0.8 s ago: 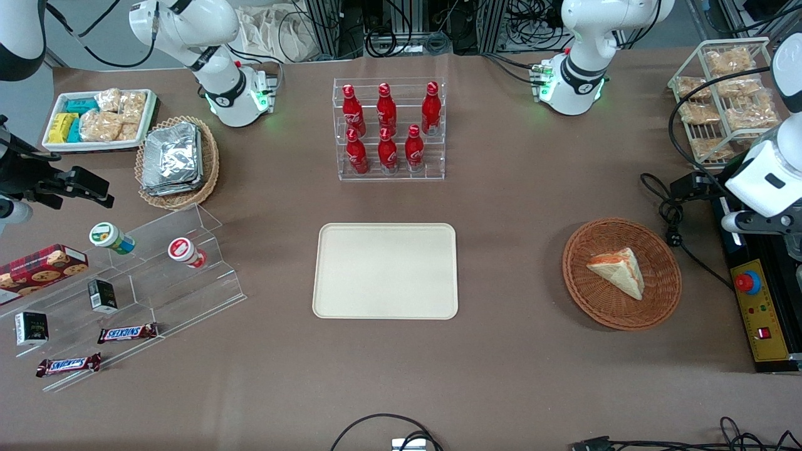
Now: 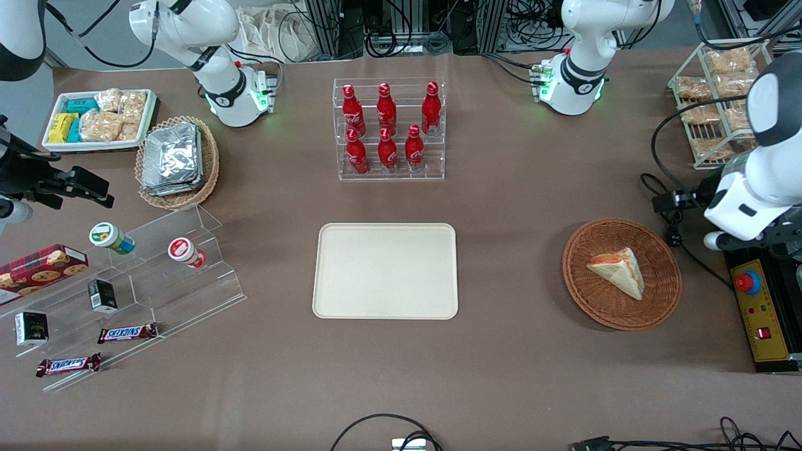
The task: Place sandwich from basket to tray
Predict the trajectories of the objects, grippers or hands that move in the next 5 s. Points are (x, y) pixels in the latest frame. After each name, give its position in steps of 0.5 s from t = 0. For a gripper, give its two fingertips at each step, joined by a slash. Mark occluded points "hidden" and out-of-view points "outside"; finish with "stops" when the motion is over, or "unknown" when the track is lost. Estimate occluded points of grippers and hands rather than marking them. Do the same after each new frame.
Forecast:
triangular sandwich: (619, 272) (619, 272) (619, 272) (619, 272) (619, 272) (617, 267) (593, 256) (505, 249) (462, 264) (429, 276) (429, 276)
gripper: (657, 208)/(703, 200) (638, 245)/(674, 230) (619, 262)/(646, 242) (613, 269)/(637, 249) (615, 272)/(629, 257) (619, 263)/(626, 255) (597, 250)/(603, 246) (502, 232)/(510, 231) (444, 253)/(451, 252) (427, 265)/(435, 265) (420, 270)/(453, 270)

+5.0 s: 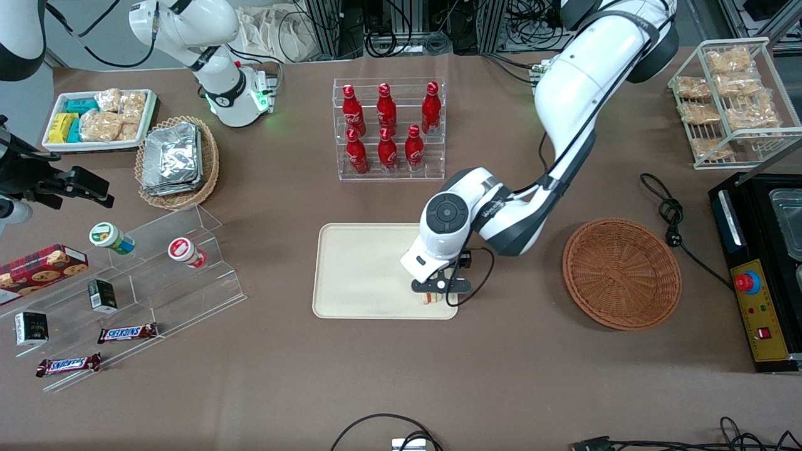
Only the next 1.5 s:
gripper: (421, 270)/(454, 270) (474, 275)/(514, 267) (545, 251)/(585, 239) (629, 231)/(671, 221)

